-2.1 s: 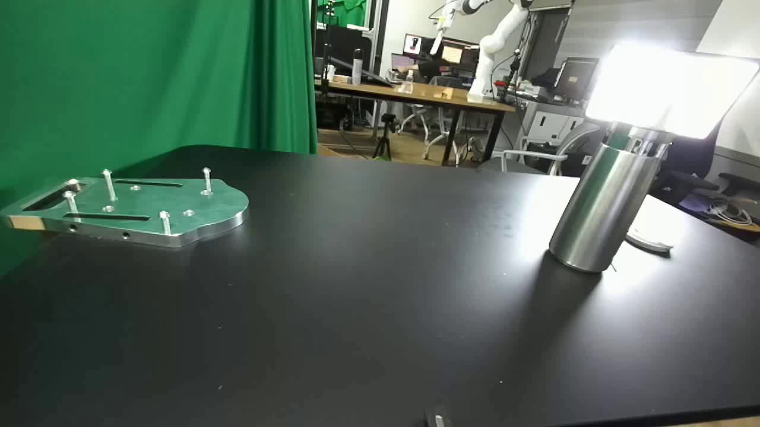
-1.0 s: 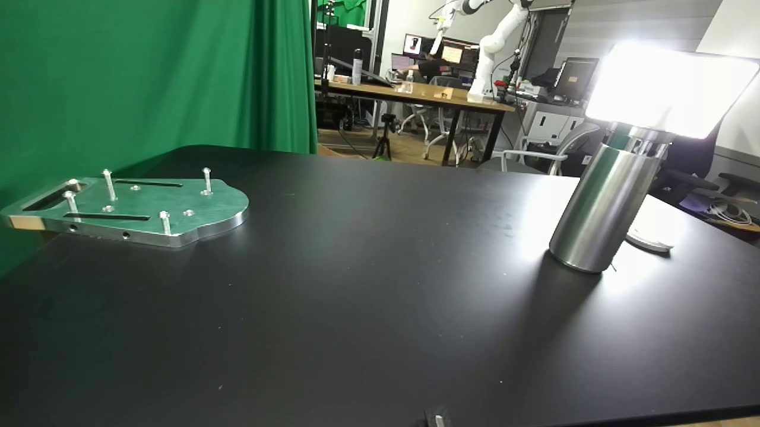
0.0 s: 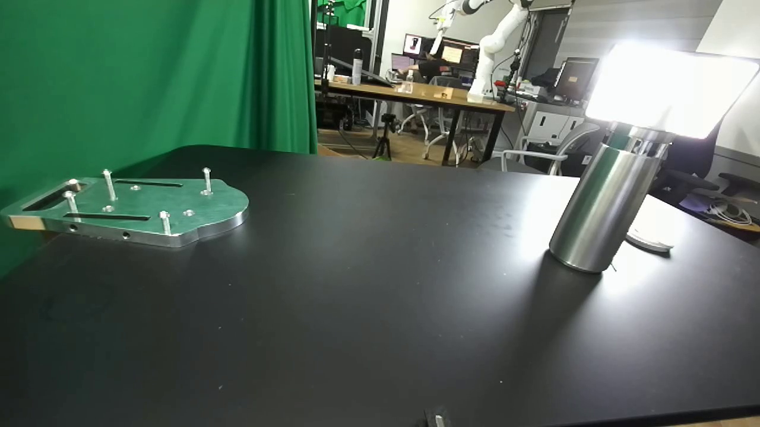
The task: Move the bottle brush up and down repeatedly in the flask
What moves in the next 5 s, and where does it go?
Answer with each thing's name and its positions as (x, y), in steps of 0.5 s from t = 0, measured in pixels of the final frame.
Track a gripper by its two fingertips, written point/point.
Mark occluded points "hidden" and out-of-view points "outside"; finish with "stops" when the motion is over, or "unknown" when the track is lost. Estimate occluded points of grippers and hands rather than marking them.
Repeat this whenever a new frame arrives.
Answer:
stainless steel flask: (608, 199) (608, 199) (608, 199) (608, 199) (608, 199) (608, 199) (602, 194) (601, 194) (605, 196) (625, 197) (628, 198)
white bottle brush: (617, 180) (617, 180) (617, 180) (617, 180) (619, 175) (631, 134) (650, 87) (657, 83) (658, 99) (657, 129) (653, 143)
gripper: outside outside (747, 58)/(695, 54) (697, 107)/(660, 103) (664, 119)/(650, 117) (673, 77)/(666, 76) outside outside (734, 7)/(727, 5) (722, 59)/(715, 57) (710, 77)/(702, 76)

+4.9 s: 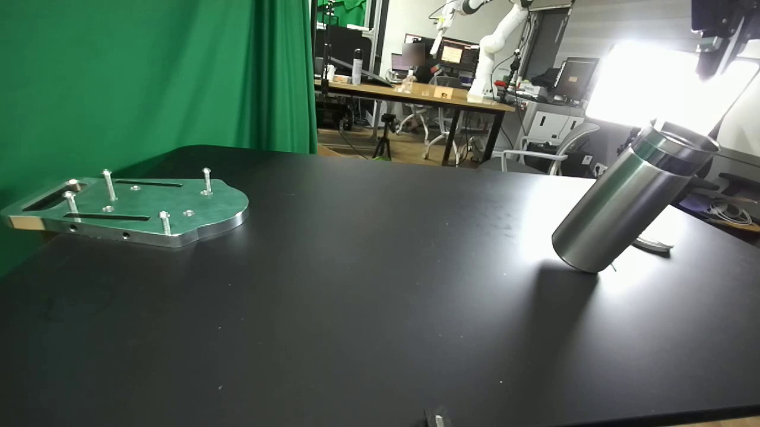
stainless steel flask: (632, 198) (608, 197) (602, 195) (602, 194) (602, 193) (602, 193) (602, 193) (609, 193) (626, 195) (639, 198) (647, 199)
white bottle brush: (654, 144) (644, 143) (627, 147) (624, 155) (620, 163) (638, 124) (659, 90) (659, 110) (655, 142) (660, 155) (665, 159)
gripper: (711, 77)/(703, 76) (708, 79)/(699, 77) (684, 80)/(675, 79) (674, 97)/(665, 96) (673, 103)/(664, 101) (701, 52)/(692, 51) outside (733, 24)/(722, 23) (712, 80)/(702, 79) (716, 88)/(706, 87) (728, 91)/(717, 90)

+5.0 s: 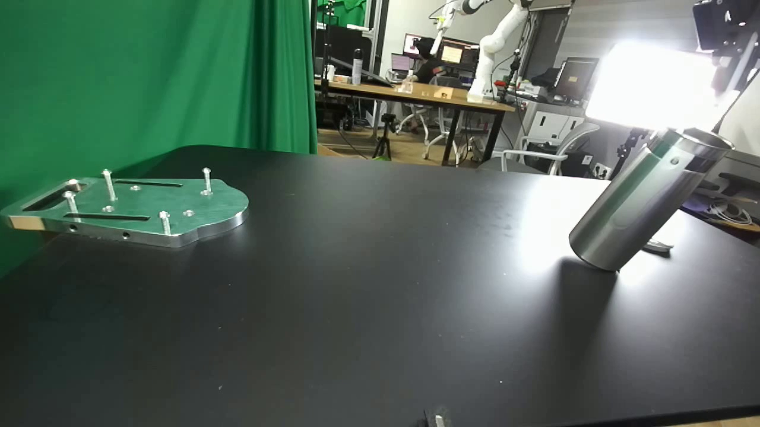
stainless steel flask: (647, 199) (636, 198) (631, 198) (629, 198) (630, 198) (631, 197) (640, 201) (645, 204) (641, 202) (633, 198) (633, 198)
white bottle brush: (665, 159) (654, 163) (645, 176) (648, 153) (652, 144) (656, 136) (653, 175) (655, 170) (669, 129) (668, 116) (651, 146)
gripper: (728, 91)/(717, 90) (716, 99)/(704, 98) (702, 113)/(691, 113) (704, 92)/(693, 91) (726, 38)/(714, 38) (721, 63)/(709, 62) (705, 115)/(694, 115) (704, 114)/(692, 113) (727, 46)/(715, 46) (736, 31)/(723, 30) (704, 84)/(693, 83)

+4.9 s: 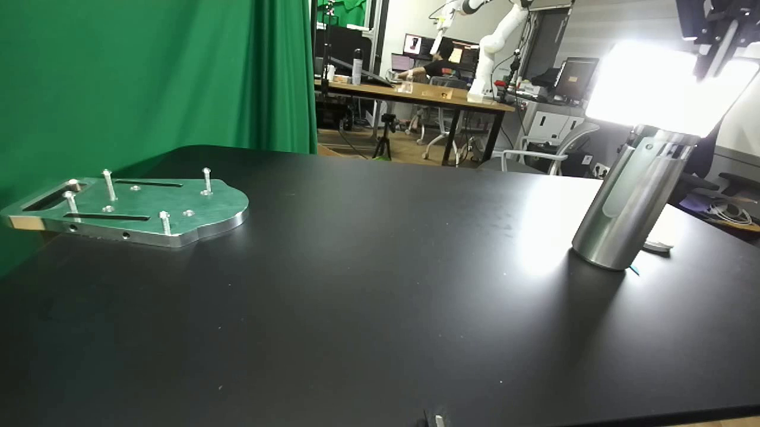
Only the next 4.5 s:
white bottle brush: (653, 142) (641, 168) (640, 173) (654, 143) (668, 109) (668, 110) (653, 154) (656, 159) (660, 160) (676, 130)
gripper: (709, 79)/(697, 78) (690, 111)/(679, 110) (689, 119)/(678, 117) (710, 81)/(699, 80) (746, 24)/(733, 22) (746, 27)/(734, 25) (712, 102)/(701, 100) (701, 125)/(690, 123) (721, 99)/(709, 97) (752, 64)/(732, 62)

